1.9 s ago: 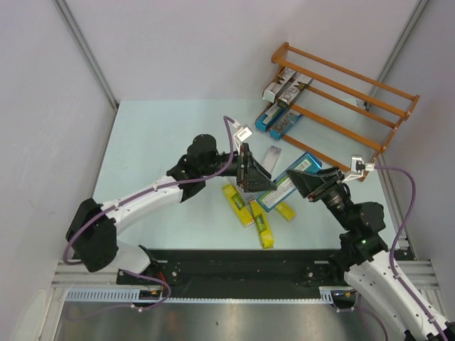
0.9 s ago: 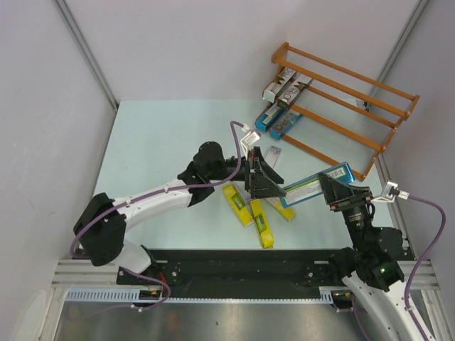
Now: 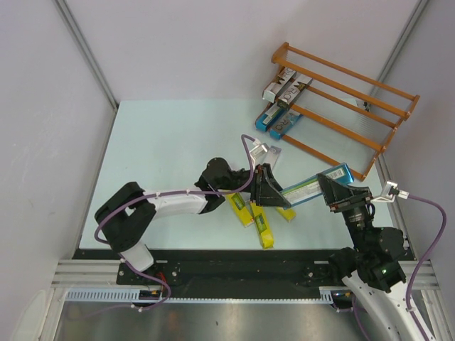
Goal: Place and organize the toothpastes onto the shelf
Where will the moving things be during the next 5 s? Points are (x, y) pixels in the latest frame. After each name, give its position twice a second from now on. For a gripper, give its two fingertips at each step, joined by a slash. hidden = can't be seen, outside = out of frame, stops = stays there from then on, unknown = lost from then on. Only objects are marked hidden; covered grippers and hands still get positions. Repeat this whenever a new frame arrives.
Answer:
blue toothpaste box: (316, 185) (316, 187) (289, 176) (274, 185) (281, 181) (288, 174) (293, 162) (299, 150) (302, 141) (301, 138) (300, 135)
robot's left gripper: (292, 201)/(291, 205) (292, 202)/(290, 205) (268, 193)/(269, 196) (255, 202)/(259, 202) (260, 200)/(265, 200) (273, 187)/(278, 186) (281, 174)/(286, 171) (288, 165)/(293, 162) (293, 157)/(297, 152) (293, 152)/(298, 147) (293, 149)/(297, 144)
robot's right gripper: (320, 173)/(322, 173) (320, 172)/(323, 173) (324, 170)/(329, 171) (325, 169)/(330, 171) (327, 169)/(333, 171) (328, 169)/(337, 173) (330, 169)/(339, 173) (333, 169)/(342, 173) stops

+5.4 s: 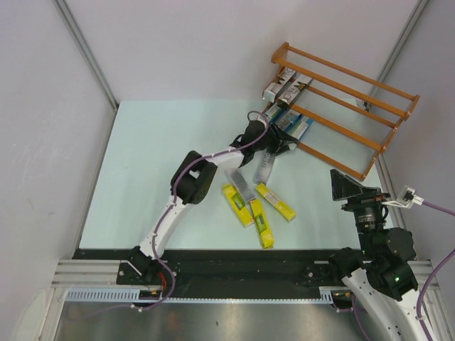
silver toothpaste box: (266, 165) (265, 165) (265, 165) (265, 166) (265, 166) (265, 166) (261, 166) (256, 167) stops
robot's left gripper: (291, 147)/(296, 140) (290, 144)/(298, 132) (288, 149)/(298, 138) (286, 152)/(298, 142) (286, 153)/(298, 143) (291, 152)/(303, 140) (282, 155)/(297, 145) (281, 162)/(294, 155) (285, 161)/(292, 156) (286, 159)/(294, 154) (285, 156)/(292, 151)

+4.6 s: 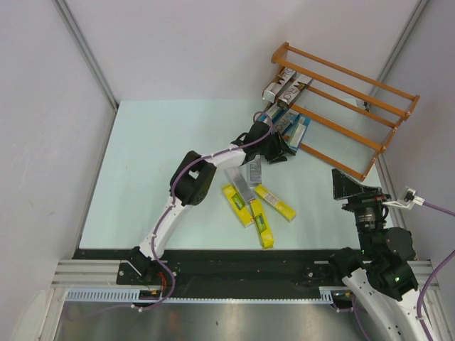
robot's left gripper: (286, 159)/(293, 154) (283, 155)/(291, 149) (278, 148)/(285, 143) (272, 153)/(281, 147) (259, 140)/(276, 136) (220, 152)/(242, 152) (208, 166)/(231, 166) (223, 178)/(242, 179) (231, 180)/(249, 182) (237, 179)/(251, 181) (238, 179)/(248, 180)

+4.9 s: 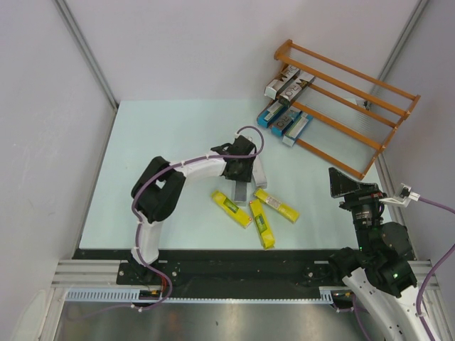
silver toothpaste box: (240, 185) (252, 179) (261, 176) (270, 181) (277, 182) (280, 185) (292, 186) (305, 186) (307, 187) (314, 190) (316, 192)
robot's left gripper: (238, 179)/(249, 181) (240, 165)/(251, 167) (260, 168)/(271, 174) (272, 171)/(283, 178) (279, 174)/(289, 182) (277, 171)/(291, 183) (264, 156)/(283, 169) (278, 180)/(283, 188) (287, 188)/(288, 193) (297, 201)/(297, 204) (299, 207)/(297, 207)
robot's right gripper: (332, 168)/(342, 175) (329, 167)/(339, 175) (306, 163)/(318, 170) (289, 162)/(301, 166) (283, 163)/(292, 165) (286, 165)/(291, 166) (300, 167)/(305, 168) (323, 170)/(326, 171) (319, 170)/(322, 171) (328, 173)/(331, 174) (328, 173)/(332, 174)

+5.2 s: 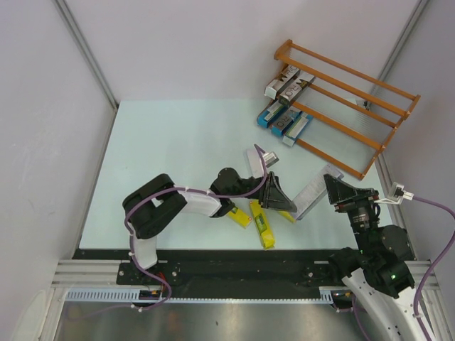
silver toothpaste box: (316, 192) (314, 193) (308, 195) (296, 201) (287, 197) (285, 178) (283, 168) (280, 167) (282, 171) (282, 173) (280, 175)
robot's left gripper: (298, 210)/(297, 209) (299, 214)/(298, 213) (288, 209)/(288, 208) (277, 191)/(276, 190) (270, 180)/(269, 180) (266, 159)/(265, 159) (262, 151)/(261, 151) (261, 144)/(259, 145) (261, 151)/(260, 153) (259, 165)/(258, 168) (260, 169)/(258, 170)
robot's right gripper: (327, 174)/(331, 175) (326, 175)/(330, 176) (326, 173)/(334, 177) (330, 170)/(341, 177) (332, 170)/(344, 177) (315, 167)/(328, 172) (301, 166)/(312, 165) (297, 167)/(301, 165) (301, 170)/(305, 167) stops

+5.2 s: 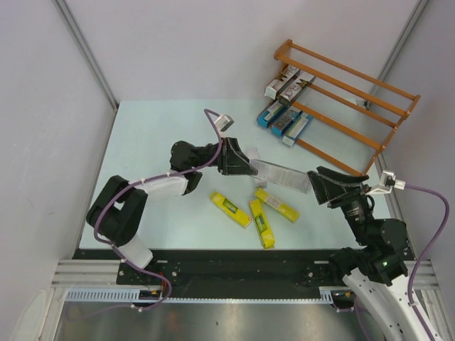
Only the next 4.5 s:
silver toothpaste box: (279, 175) (271, 171) (267, 165) (288, 140) (303, 122) (310, 110) (310, 103) stops
robot's left gripper: (259, 170)/(257, 171) (250, 170)/(251, 169) (246, 174)/(250, 171) (269, 149)/(272, 146) (287, 133)/(291, 129) (297, 119)/(301, 115) (298, 118)/(301, 112) (301, 114)/(304, 108) (302, 120)/(310, 107) (302, 122)/(308, 112)
robot's right gripper: (310, 170)/(319, 166) (326, 167)/(336, 173) (336, 167)/(346, 179) (339, 168)/(349, 179) (347, 168)/(358, 178) (350, 169)/(362, 180) (355, 171)/(368, 182) stops

